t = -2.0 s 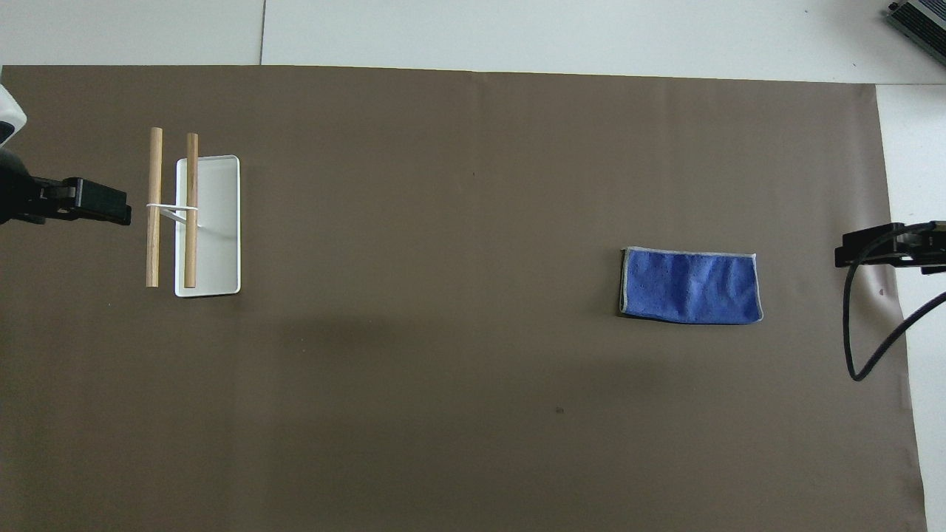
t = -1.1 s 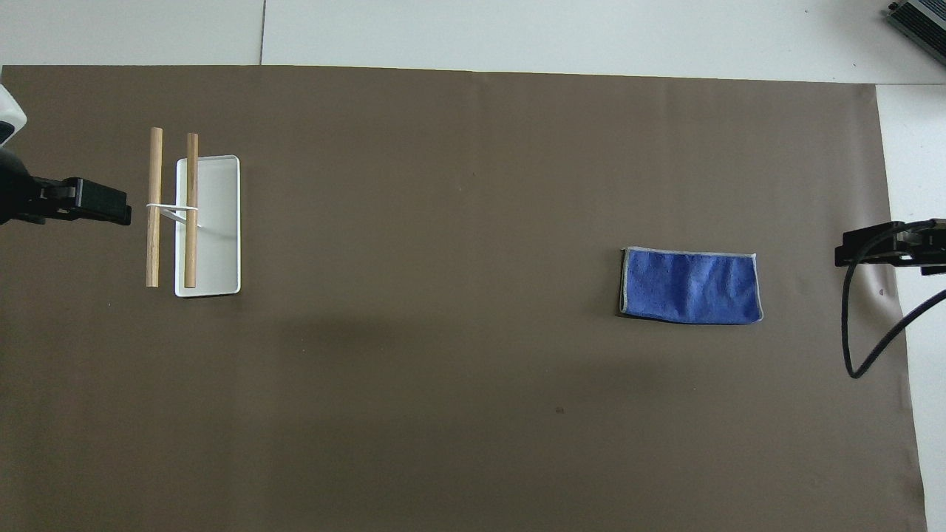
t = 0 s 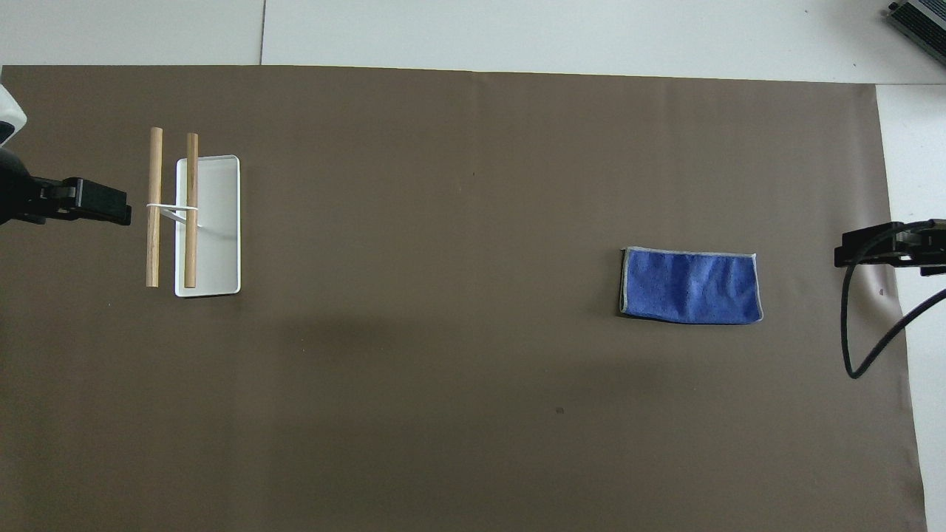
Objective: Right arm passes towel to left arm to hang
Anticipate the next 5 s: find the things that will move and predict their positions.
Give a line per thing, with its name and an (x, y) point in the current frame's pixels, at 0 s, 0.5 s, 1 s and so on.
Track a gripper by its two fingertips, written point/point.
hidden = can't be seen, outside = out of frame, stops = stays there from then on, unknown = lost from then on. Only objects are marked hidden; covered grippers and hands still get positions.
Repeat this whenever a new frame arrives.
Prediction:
blue towel: (690, 285) (690, 285) (690, 285) (690, 285) (690, 285) (690, 283) (689, 263) (687, 230) (679, 215) (504, 165) (457, 153)
robot's right gripper: (922, 265)/(841, 257) (892, 250)/(816, 243) (789, 240)/(729, 238) (739, 259)/(686, 259) (729, 275)/(680, 276) (715, 281)/(686, 281) (697, 263)/(695, 263) (694, 211)/(692, 211) (633, 172)/(631, 171) (521, 155)/(520, 153) (486, 139)/(486, 137)

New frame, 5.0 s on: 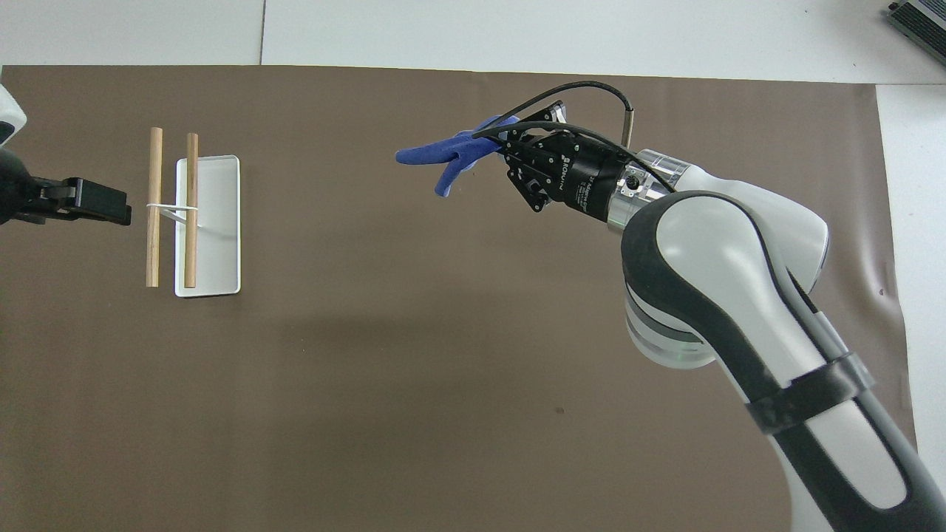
blue towel: (455, 152) (430, 154) (397, 154) (390, 155) (389, 155) (390, 155) (388, 157) (377, 165) (349, 168) (339, 173) (333, 184)
robot's left gripper: (123, 215)/(43, 214) (123, 215)/(43, 214) (123, 215)/(43, 214) (123, 215)/(43, 214) (135, 230)/(57, 232) (170, 197)/(105, 232) (212, 156)/(179, 217) (243, 140)/(234, 214) (281, 145)/(279, 219) (292, 151)/(291, 209) (295, 176)/(295, 179)
robot's right gripper: (485, 139)/(485, 136) (464, 141)/(464, 138) (435, 139)/(435, 136) (427, 142)/(428, 139) (425, 143)/(426, 140) (427, 142)/(428, 139) (422, 148)/(422, 144) (403, 153)/(404, 150) (375, 165)/(376, 161) (364, 172)/(365, 169) (367, 170)/(368, 167)

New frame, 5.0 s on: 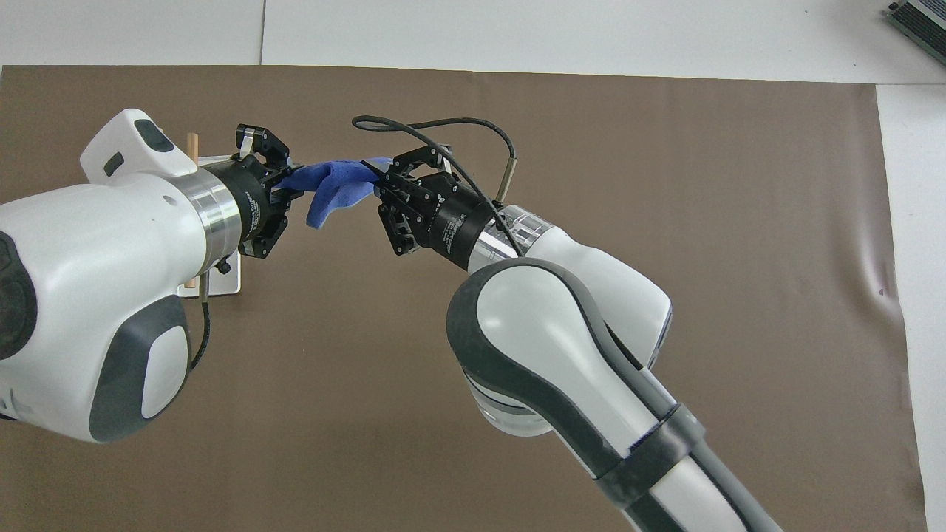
blue towel: (333, 185) (337, 184) (306, 209) (278, 208) (186, 192) (215, 203) (225, 200) (221, 190) (195, 179) (178, 174) (166, 173)
robot's left gripper: (295, 176)/(295, 179) (292, 176)/(292, 178) (269, 167)/(268, 168) (216, 150)/(216, 151) (148, 148)/(148, 149) (177, 158)/(177, 159) (179, 147)/(179, 149) (166, 145)/(166, 147) (121, 143)/(121, 144) (86, 139)/(85, 141) (71, 147)/(70, 148)
robot's right gripper: (367, 170)/(368, 167) (380, 170)/(386, 148) (459, 179)/(447, 124) (546, 163)/(506, 135) (647, 167)/(593, 163) (749, 175)/(684, 170) (844, 211)/(771, 200) (929, 259)/(847, 240) (917, 261)/(836, 244) (918, 263)/(837, 245) (903, 263)/(822, 248)

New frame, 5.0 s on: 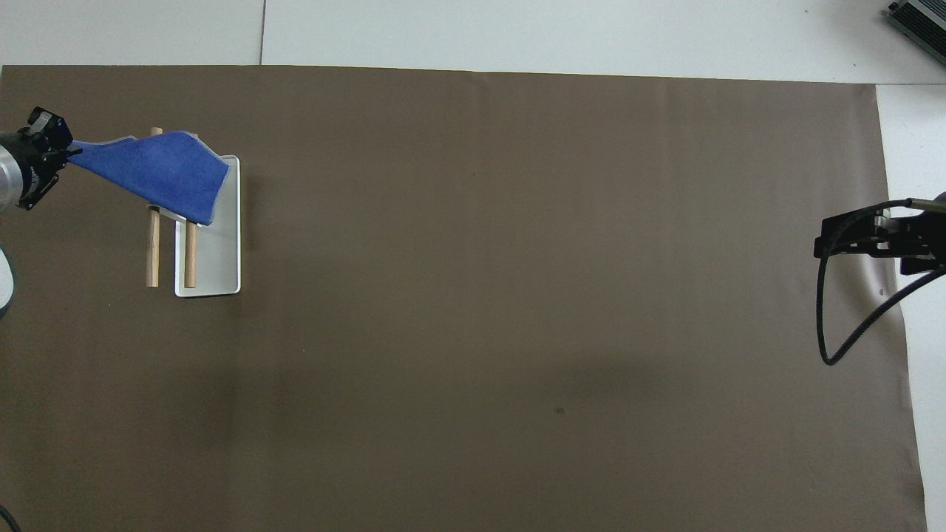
blue towel: (166, 173) (160, 173) (158, 177) (170, 182) (181, 182) stops
robot's left gripper: (71, 148)/(70, 149) (60, 165)/(60, 166) (70, 187)/(69, 189) (113, 202)/(112, 203) (113, 188)/(97, 211) (89, 155)/(55, 194) (72, 150)/(29, 185) (80, 174)/(28, 201) (106, 213)/(45, 234) (90, 226)/(22, 241) (82, 229)/outside

